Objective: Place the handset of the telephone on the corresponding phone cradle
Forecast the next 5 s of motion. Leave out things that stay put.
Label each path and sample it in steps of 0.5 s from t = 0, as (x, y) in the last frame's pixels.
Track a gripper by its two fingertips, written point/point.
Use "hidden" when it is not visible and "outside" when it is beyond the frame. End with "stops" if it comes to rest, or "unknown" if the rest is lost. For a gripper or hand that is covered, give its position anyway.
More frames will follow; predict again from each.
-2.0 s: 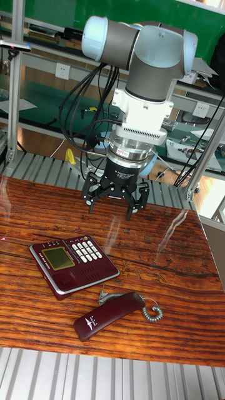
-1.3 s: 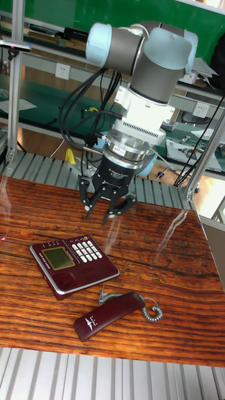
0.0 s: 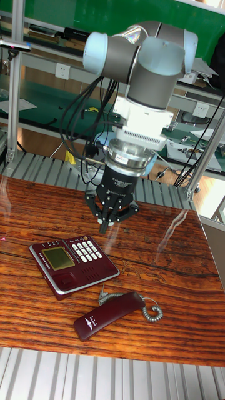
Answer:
black two-finger gripper: (101, 233)/(104, 233) (106, 237)/(109, 238) (111, 242)/(115, 243) (113, 246)/(116, 246) (115, 250)/(118, 250) (106, 246)/(109, 247) (103, 241)/(106, 241) (104, 239)/(107, 240) (101, 240)/(104, 241) (102, 240)/(106, 240) (105, 240)/(108, 241)

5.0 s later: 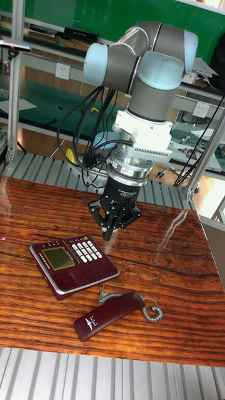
black two-finger gripper: (105, 240)/(108, 241) (106, 240)/(109, 241) (107, 239)/(110, 240) (106, 239)/(110, 240) (106, 239)/(109, 239) (106, 238)/(109, 239) (107, 238)/(110, 239) (107, 238)/(110, 238) (107, 236)/(110, 237) (105, 234)/(109, 234) (102, 236)/(105, 237)

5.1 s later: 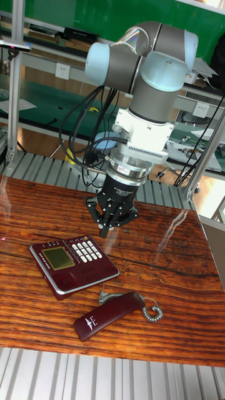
black two-finger gripper: (101, 237)/(104, 238) (103, 242)/(109, 243) (104, 251)/(118, 253) (119, 273)/(134, 267) (125, 292)/(136, 277) (129, 312)/(133, 286) (129, 312)/(129, 289) (130, 313)/(126, 292) (131, 316)/(126, 294) (135, 316)/(128, 293) (144, 315)/(133, 289)

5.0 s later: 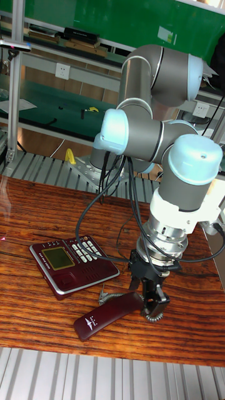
maroon telephone handset: (109, 314) (109, 314) (109, 314) (109, 314) (109, 314) (109, 314) (109, 314) (109, 314) (106, 308) (103, 302) (101, 295)
black two-finger gripper: (144, 315)/(133, 289) (135, 318)/(122, 292) (119, 320)/(108, 298) (115, 327)/(103, 302) (110, 335)/(99, 307) (112, 335)/(100, 309) (110, 331)/(102, 309) (113, 327)/(105, 308) (110, 321)/(102, 301) (107, 315)/(99, 295) (105, 308)/(97, 288)

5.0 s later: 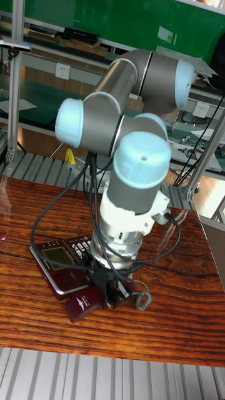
maroon telephone handset: (101, 295) (92, 282) (84, 268) (84, 264) (85, 264) (82, 262) (77, 262) (82, 255) (86, 255) (89, 256) (89, 261)
black two-finger gripper: (105, 308)/(97, 288) (97, 294)/(89, 274) (88, 280)/(81, 260) (88, 276)/(81, 256) (88, 276)/(82, 256) (86, 274)/(79, 254) (81, 273)/(74, 253) (85, 268)/(77, 248) (89, 267)/(81, 247) (91, 268)/(84, 248) (91, 273)/(82, 253)

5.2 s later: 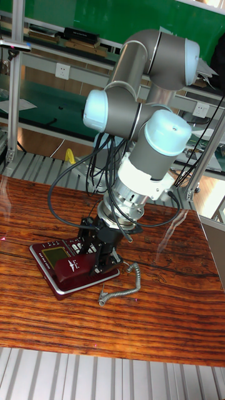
maroon telephone handset: (88, 263) (88, 262) (88, 262) (89, 263) (89, 265) (89, 266) (88, 266) (89, 267) stops
black two-finger gripper: (91, 275)/(82, 254) (90, 274)/(81, 254) (91, 274)/(82, 254) (91, 275)/(82, 254) (92, 277)/(83, 256) (92, 278)/(82, 257) (91, 278)/(82, 257) (92, 279)/(82, 259) (93, 280)/(83, 259) (92, 280)/(81, 259) (91, 279)/(81, 259)

